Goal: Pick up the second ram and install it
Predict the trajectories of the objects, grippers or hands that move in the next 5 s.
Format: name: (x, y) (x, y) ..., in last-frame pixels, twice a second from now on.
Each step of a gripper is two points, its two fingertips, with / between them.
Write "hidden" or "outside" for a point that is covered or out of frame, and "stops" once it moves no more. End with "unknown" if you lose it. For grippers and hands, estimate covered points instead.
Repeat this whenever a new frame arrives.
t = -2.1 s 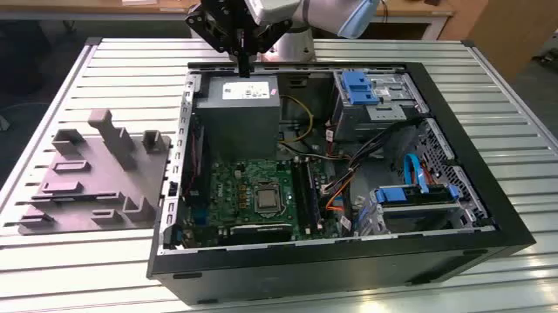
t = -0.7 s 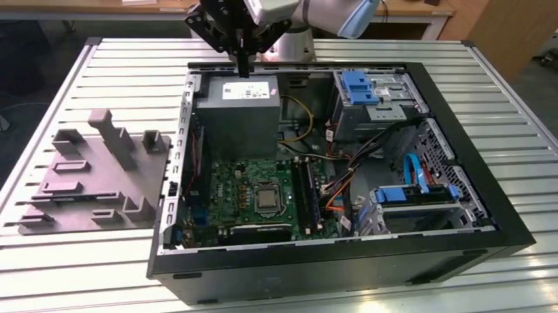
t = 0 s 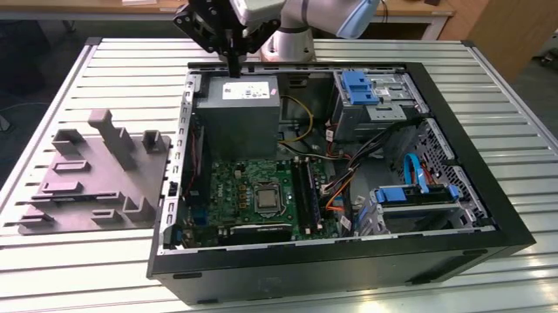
gripper: (237, 82)/(237, 82) (229, 83)/(228, 83) (221, 83)/(221, 83) (214, 83)/(213, 83) (206, 84)/(206, 84) (199, 84)/(199, 84) (193, 84)/(193, 84) (187, 84)/(187, 84) (182, 85)/(182, 85) (176, 85)/(176, 85) (169, 85)/(169, 85)

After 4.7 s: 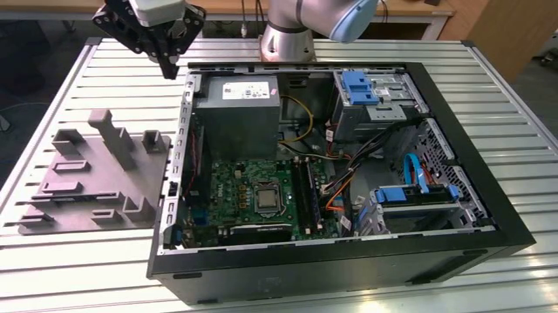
gripper: (174, 85)/(173, 85) (166, 86)/(166, 86) (156, 86)/(156, 86) (145, 87)/(145, 87) (135, 88)/(134, 88) (126, 89)/(125, 89) (117, 90)/(116, 90) (109, 90)/(108, 90) (100, 91)/(100, 91) (93, 92)/(92, 92) (86, 93)/(86, 93)

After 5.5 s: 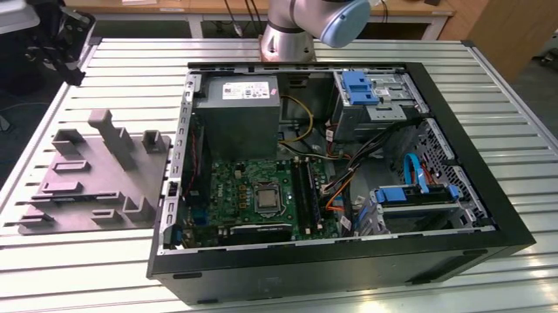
gripper: (80, 94)/(80, 94) (73, 95)/(73, 95) (63, 96)/(63, 96) (56, 97)/(56, 97) (56, 98)/(56, 98) (53, 102)/(53, 102) (51, 107)/(50, 107) (48, 114)/(48, 114) (48, 122)/(48, 122) (48, 129)/(48, 129) (48, 135)/(48, 135)

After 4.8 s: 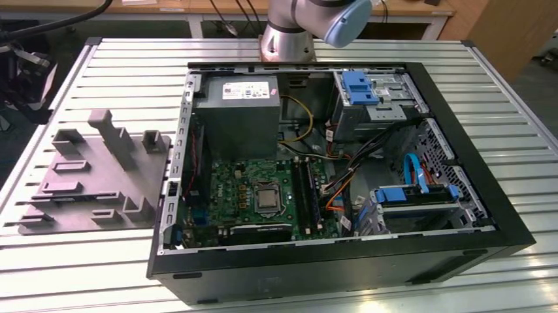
gripper: (48, 132)/(48, 132) (48, 138)/(48, 138) (49, 143)/(49, 143) (49, 147)/(49, 147) (49, 151)/(49, 151) (50, 155)/(50, 155) stops

